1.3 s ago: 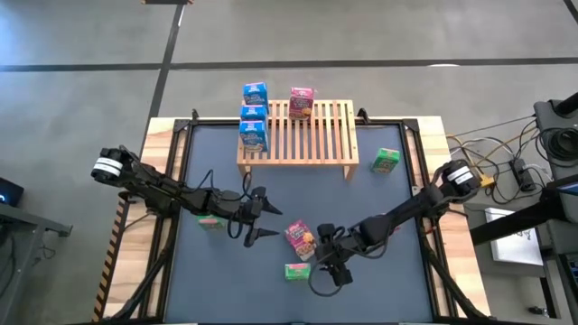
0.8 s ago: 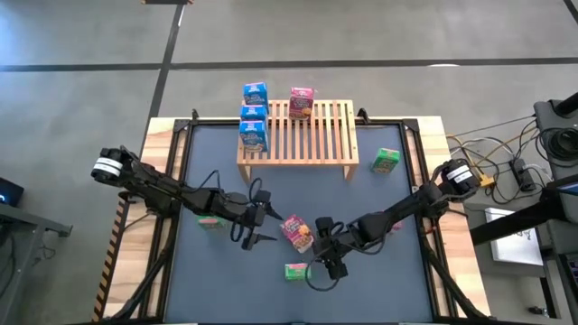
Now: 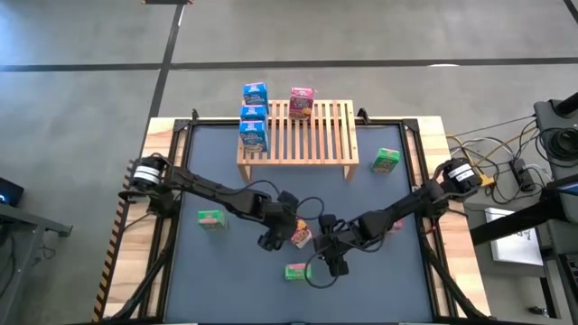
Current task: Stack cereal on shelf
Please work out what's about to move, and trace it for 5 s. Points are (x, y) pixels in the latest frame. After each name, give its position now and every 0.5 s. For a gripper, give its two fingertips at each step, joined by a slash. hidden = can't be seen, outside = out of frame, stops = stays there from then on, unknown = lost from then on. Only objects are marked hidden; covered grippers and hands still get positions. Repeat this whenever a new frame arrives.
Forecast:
robot's left gripper: (294, 219)/(285, 236) (294, 213)/(283, 232) (293, 212)/(282, 231) (293, 208)/(283, 228) (287, 205)/(279, 226) (278, 205)/(274, 227) (277, 208)/(274, 231) (278, 208)/(275, 231) (278, 208)/(276, 231) (284, 214)/(283, 236) (288, 219)/(286, 240)
robot's right gripper: (318, 259)/(315, 245) (320, 262)/(318, 249) (318, 255)/(316, 241) (314, 250)/(313, 236) (312, 251)/(311, 238) (313, 253)/(312, 239) (309, 251)/(308, 237) (311, 252)/(310, 238) stops

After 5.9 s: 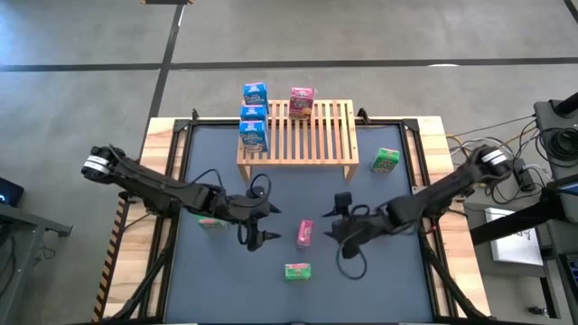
robot's left gripper: (280, 213)/(281, 235) (275, 206)/(274, 229) (272, 203)/(271, 225) (272, 204)/(271, 226) (272, 204)/(271, 226) (272, 205)/(271, 227) stops
robot's right gripper: (323, 231)/(322, 217) (321, 227)/(314, 213) (310, 234)/(301, 222) (308, 234)/(298, 223) (312, 227)/(304, 213) (312, 227)/(304, 212) (314, 234)/(300, 211) (316, 241)/(300, 220) (309, 241)/(293, 223) stops

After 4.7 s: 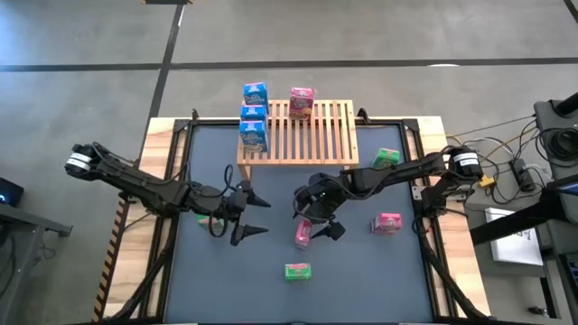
pink cereal box: (303, 234) (303, 234) (303, 234) (300, 225) (296, 186) (297, 149) (298, 128) (297, 128) (300, 125) stops
robot's right gripper: (309, 238)/(294, 219) (311, 239)/(296, 221) (308, 235)/(299, 224) (302, 225)/(296, 214) (298, 192)/(296, 179) (299, 137)/(302, 125) (298, 123)/(300, 113) (297, 120)/(299, 110) (301, 122)/(302, 112) (310, 119)/(312, 109) (304, 120)/(305, 111)

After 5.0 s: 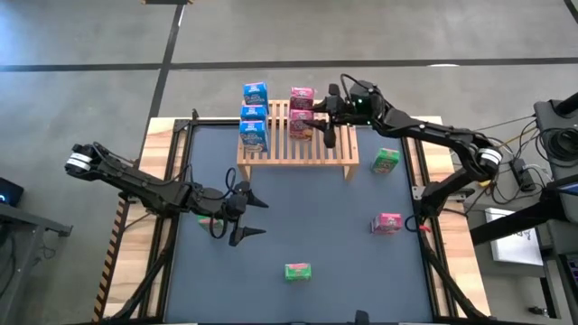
robot's right gripper: (304, 120)/(305, 111) (303, 120)/(304, 110) (303, 121)/(304, 109) (308, 119)/(310, 104) (336, 140)/(337, 125) (353, 176)/(354, 162) (380, 207)/(383, 193) (385, 222)/(388, 208) (388, 229)/(389, 215) stops

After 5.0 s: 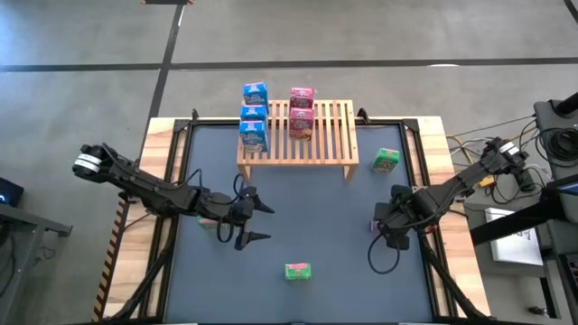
pink cereal box: (386, 224) (362, 211) (335, 188) (309, 157) (302, 144) (302, 141) stops
robot's right gripper: (388, 227)/(389, 217) (375, 221)/(375, 212) (343, 192)/(344, 183) (317, 158)/(318, 149) (311, 149)/(311, 139) (309, 149)/(310, 137) (304, 146)/(304, 134) stops

